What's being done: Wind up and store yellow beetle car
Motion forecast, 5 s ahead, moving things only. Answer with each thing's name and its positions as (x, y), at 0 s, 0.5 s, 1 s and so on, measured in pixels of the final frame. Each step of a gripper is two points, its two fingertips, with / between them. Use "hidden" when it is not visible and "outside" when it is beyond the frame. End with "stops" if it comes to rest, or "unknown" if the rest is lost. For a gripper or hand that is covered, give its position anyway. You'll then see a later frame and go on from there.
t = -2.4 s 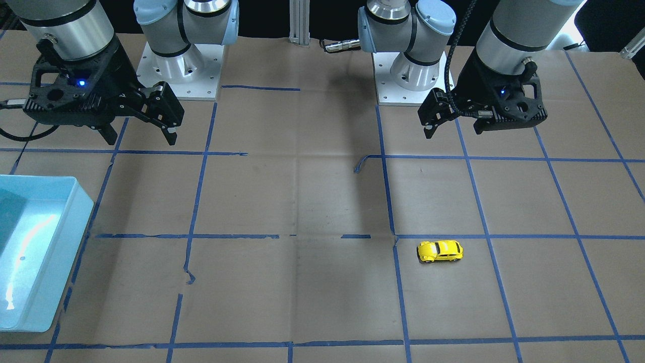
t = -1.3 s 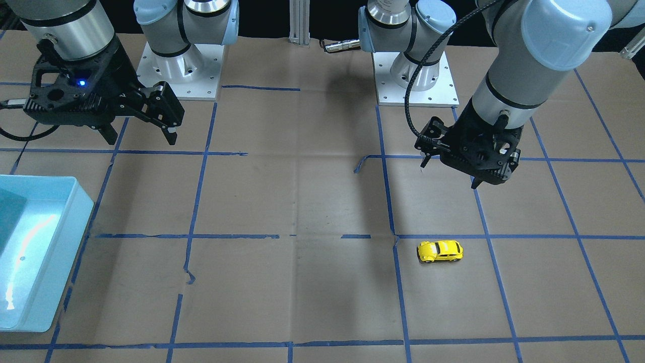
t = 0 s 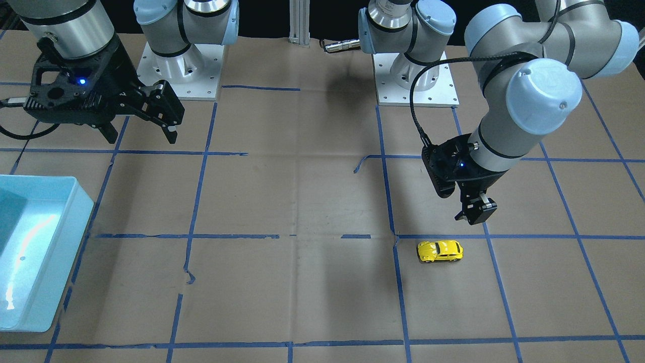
yellow beetle toy car: (440, 251) (440, 251) (440, 251) (440, 251) (440, 251) (441, 250) (441, 249) (449, 252) (443, 257) (432, 263) (427, 264)
robot's left gripper: (458, 217)/(441, 179) (450, 244)/(440, 207) (453, 253)/(446, 219) (449, 259)/(444, 229) (443, 260)/(440, 233) (441, 258)/(438, 232) (442, 255)/(439, 236) (451, 255)/(449, 241) (459, 262)/(456, 247) (432, 266)/(430, 251) (416, 271)/(414, 256)

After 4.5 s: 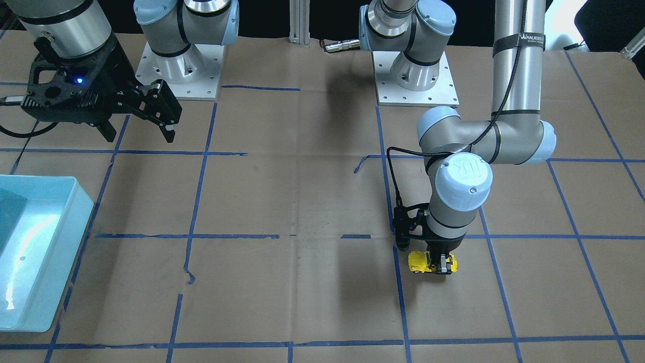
yellow beetle toy car: (432, 263) (427, 264) (421, 265) (424, 265) (435, 265) (446, 264) (461, 263) (436, 262) (380, 260) (282, 259) (127, 259)
robot's left gripper: (433, 266)/(431, 251) (416, 271)/(414, 256) (416, 271)/(414, 256) (425, 269)/(423, 255) (435, 270)/(433, 255) (447, 269)/(445, 254) (463, 268)/(460, 254) (473, 269)/(470, 252) (491, 274)/(485, 250) (495, 262)/(489, 237) (484, 229)/(474, 205)

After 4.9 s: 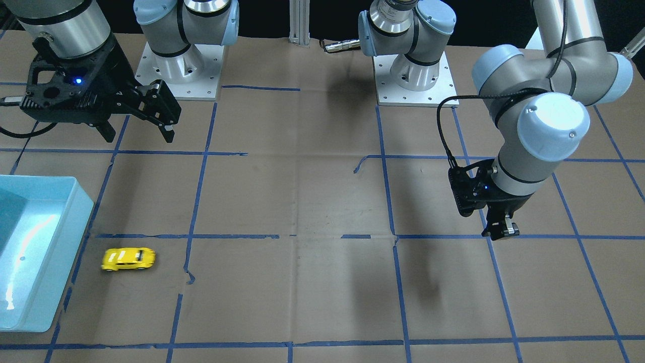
yellow beetle toy car: (128, 259) (121, 259) (114, 260) (106, 260) stops
robot's left gripper: (486, 235)/(478, 210) (471, 213)/(454, 190) (463, 195)/(437, 177) (468, 174)/(436, 166) (455, 166)/(424, 163) (453, 165)/(413, 164) stops
robot's right gripper: (169, 138)/(115, 137) (169, 137)/(115, 137) (169, 136)/(113, 144) (150, 147)/(100, 173) (123, 165)/(88, 203) (98, 194)/(80, 237) (93, 217)/(82, 258) (104, 228)/(97, 266) (108, 235)/(101, 273) (110, 242)/(105, 270) (107, 249)/(103, 267)

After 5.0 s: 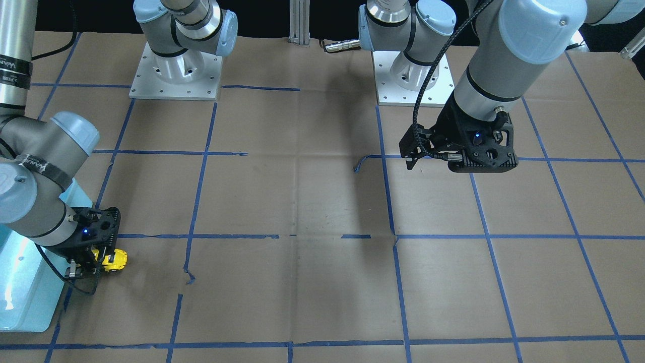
yellow beetle toy car: (102, 260) (64, 257) (25, 254) (9, 243) (1, 231) (11, 241) (17, 243) stops
robot's left gripper: (456, 165)/(410, 166) (457, 165)/(411, 165) (458, 164)/(412, 165) (459, 165)/(412, 165) (458, 165)/(412, 165) (458, 164)/(411, 164) (457, 164)/(410, 164) (456, 164)/(410, 164) (458, 161)/(412, 161) (458, 148)/(411, 148) (456, 147)/(410, 147)
robot's right gripper: (106, 249)/(102, 267) (87, 251)/(78, 272) (41, 245)/(21, 266) (2, 241)/outside outside (15, 244)/outside (20, 243)/outside (11, 228)/outside (39, 188)/outside (146, 155)/(87, 153) (174, 146)/(120, 144)

